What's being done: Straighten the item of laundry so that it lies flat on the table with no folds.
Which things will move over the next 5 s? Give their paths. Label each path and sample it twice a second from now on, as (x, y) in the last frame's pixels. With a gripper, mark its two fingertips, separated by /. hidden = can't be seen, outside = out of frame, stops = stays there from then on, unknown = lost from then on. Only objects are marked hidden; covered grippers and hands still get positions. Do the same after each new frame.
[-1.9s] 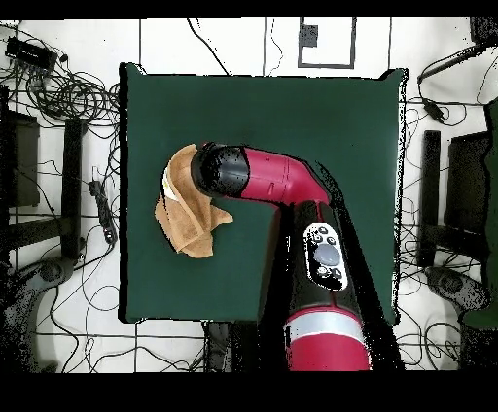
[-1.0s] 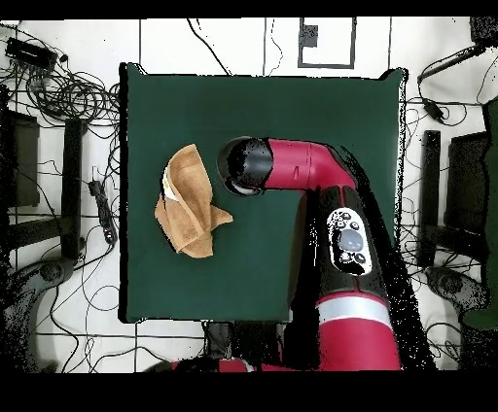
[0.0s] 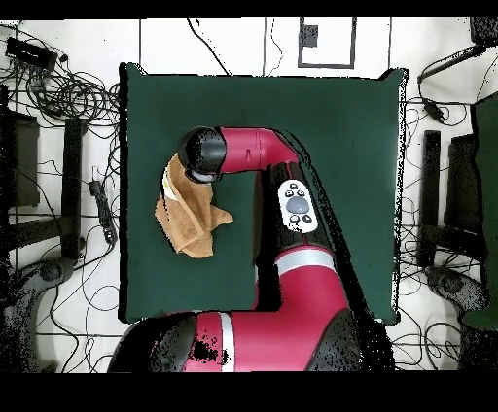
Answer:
gripper: (207, 154)/(221, 158) (202, 164)/(216, 168) (202, 163)/(216, 167) (205, 164)/(211, 166) (208, 165)/(208, 165) (209, 165)/(209, 165) (210, 165)/(210, 165) (214, 164)/(214, 164) (238, 166)/(238, 166) (272, 169)/(272, 169) (288, 163)/(298, 167)

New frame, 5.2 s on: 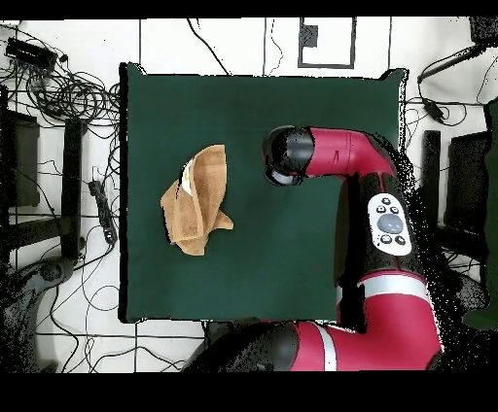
gripper: (284, 162)/(298, 167) (259, 158)/(273, 164) (222, 157)/(237, 162) (208, 157)/(222, 162) (206, 160)/(220, 164) (208, 169)/(223, 173) (215, 167)/(230, 171) (217, 157)/(232, 161) (220, 165)/(235, 169) (225, 179)/(239, 183) (225, 177)/(239, 181)

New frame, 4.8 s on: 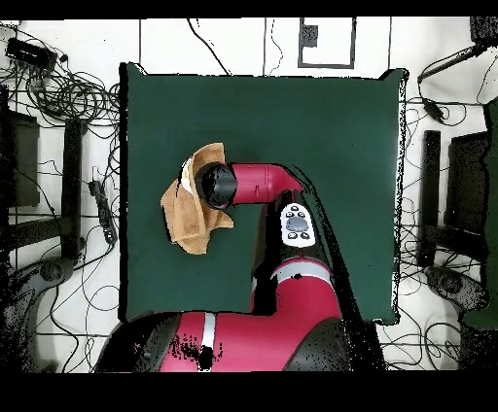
tan towel: (197, 201) (197, 201) (197, 201) (197, 201) (197, 201) (197, 201) (196, 200) (196, 199) (197, 199) (201, 196) (221, 187)
gripper: (225, 177)/(239, 181) (225, 177)/(239, 181) (225, 178)/(238, 183) (224, 178)/(238, 182) (222, 180)/(236, 185) (219, 180)/(233, 185) (220, 177)/(233, 182) (221, 177)/(222, 177) (222, 177)/(222, 177) (227, 176)/(227, 176) (254, 173)/(254, 173)

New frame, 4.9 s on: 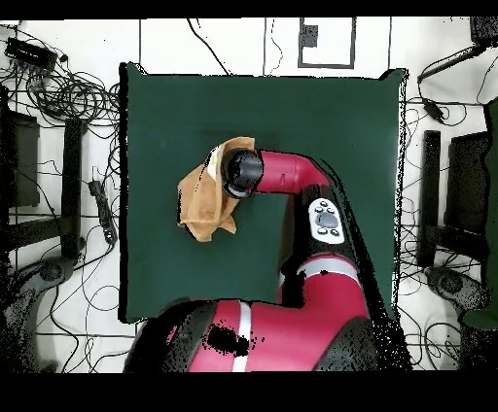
tan towel: (216, 188) (239, 183) (266, 184) (279, 192) (281, 199) (286, 204) (303, 216) (310, 222) stops
gripper: (246, 174)/(246, 174) (274, 175)/(274, 175) (308, 179)/(308, 179) (326, 198)/(326, 198) (323, 209)/(323, 209) (329, 213)/(329, 213) (347, 226)/(347, 226) (361, 231)/(373, 241) (358, 238)/(370, 248) (339, 231)/(350, 241) (324, 225)/(335, 234)

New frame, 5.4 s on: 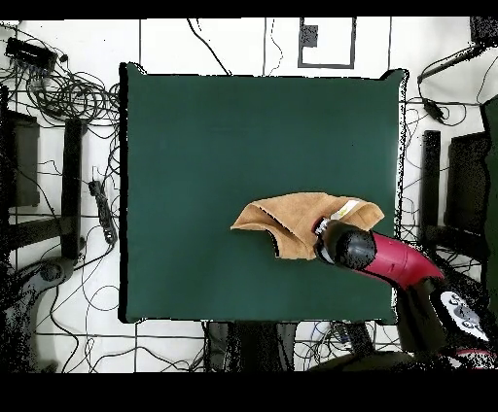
gripper: (320, 225)/(332, 234) (322, 226)/(329, 231) (324, 227)/(324, 227) (324, 227)/(324, 227) (321, 225)/(333, 234) (320, 224)/(330, 234) (298, 215)/(307, 226) (283, 210)/(295, 220) (291, 215)/(304, 224) (281, 212)/(294, 221) (256, 216)/(269, 223)

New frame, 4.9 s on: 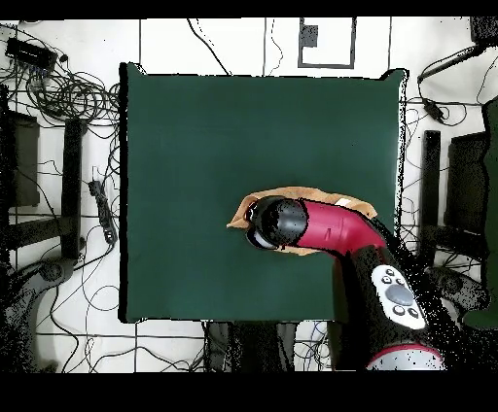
gripper: (261, 215)/(274, 222) (254, 221)/(267, 229) (267, 231)/(279, 240) (264, 238)/(274, 248) (268, 247)/(278, 258) (285, 260)/(287, 263) (285, 262)/(288, 265) (281, 256)/(291, 268) (277, 250)/(287, 261) (265, 245)/(275, 256) (253, 246)/(262, 257)

